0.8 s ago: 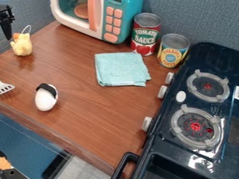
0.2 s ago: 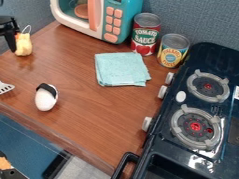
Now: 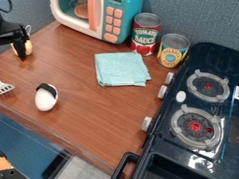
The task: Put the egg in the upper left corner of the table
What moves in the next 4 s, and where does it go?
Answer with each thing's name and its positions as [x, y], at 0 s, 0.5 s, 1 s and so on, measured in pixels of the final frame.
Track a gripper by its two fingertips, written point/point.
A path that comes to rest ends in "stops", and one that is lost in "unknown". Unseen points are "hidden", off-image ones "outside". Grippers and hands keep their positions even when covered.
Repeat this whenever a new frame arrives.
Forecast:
white egg with black band: [46, 97] [48, 97] [48, 97] [44, 95] [43, 74] [50, 44] [55, 38] [59, 40] [62, 42]
black robot gripper: [0, 63]/[23, 60] [23, 88]/[50, 87] [36, 103]/[63, 105] [34, 104]/[55, 105] [33, 82]/[54, 83] [41, 52]/[61, 51] [47, 47]/[64, 45] [50, 46]/[67, 45] [47, 39]/[69, 37]

